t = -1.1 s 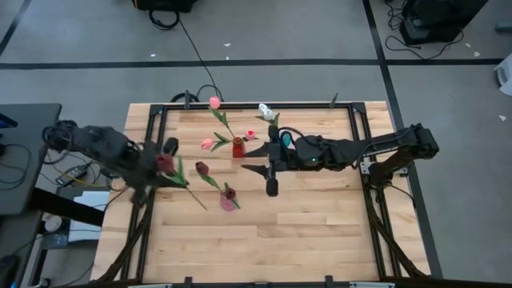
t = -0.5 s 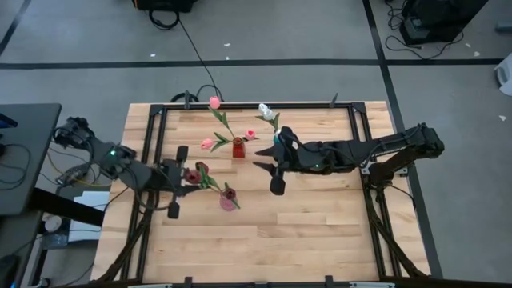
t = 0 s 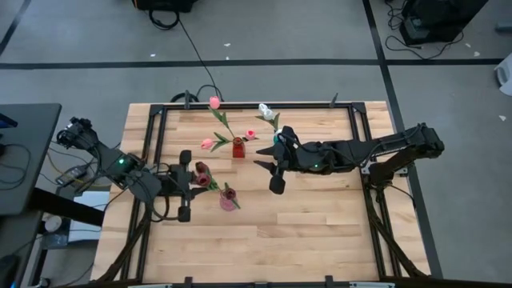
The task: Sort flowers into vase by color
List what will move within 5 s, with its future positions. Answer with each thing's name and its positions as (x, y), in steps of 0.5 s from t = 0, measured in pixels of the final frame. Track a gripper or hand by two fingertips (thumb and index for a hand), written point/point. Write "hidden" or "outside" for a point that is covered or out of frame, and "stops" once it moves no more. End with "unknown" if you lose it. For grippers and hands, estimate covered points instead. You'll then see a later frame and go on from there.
dark red tulip: (209, 185) (214, 184) (217, 185) (218, 191) (218, 196) stops
robot's left gripper: (216, 185)/(217, 186) (220, 185)/(220, 186) (223, 188)/(223, 189) (223, 187)/(224, 195) (217, 188)/(216, 200) (208, 193)/(205, 204) (195, 178)/(193, 189) (184, 166)/(182, 177) (187, 163)/(186, 173) (194, 162)/(195, 172) (196, 167)/(196, 177)
robot's right gripper: (255, 162)/(257, 153) (255, 162)/(257, 153) (255, 163)/(258, 155) (255, 163)/(258, 154) (257, 162)/(259, 153) (262, 155)/(264, 146) (273, 148)/(276, 139) (293, 144)/(294, 136) (307, 142)/(309, 135) (311, 138)/(313, 132) (313, 136)/(314, 131)

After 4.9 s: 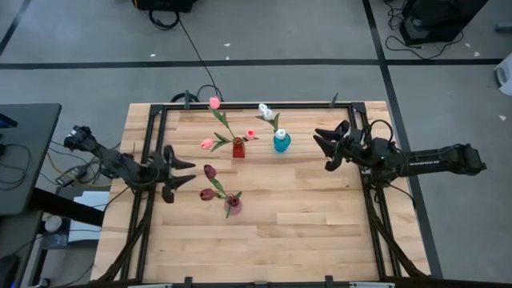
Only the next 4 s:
human hand: outside outside outside outside outside outside (0, 282)/(3, 273) (0, 272)/(9, 264) (0, 270)/(9, 262)
robot's left gripper: (195, 166)/(196, 176) (196, 178)/(194, 189) (200, 171)/(200, 182) (199, 175)/(198, 184) stops
robot's right gripper: (313, 136)/(315, 130) (318, 162)/(315, 155) (318, 153)/(318, 145) (321, 163)/(319, 155) stops

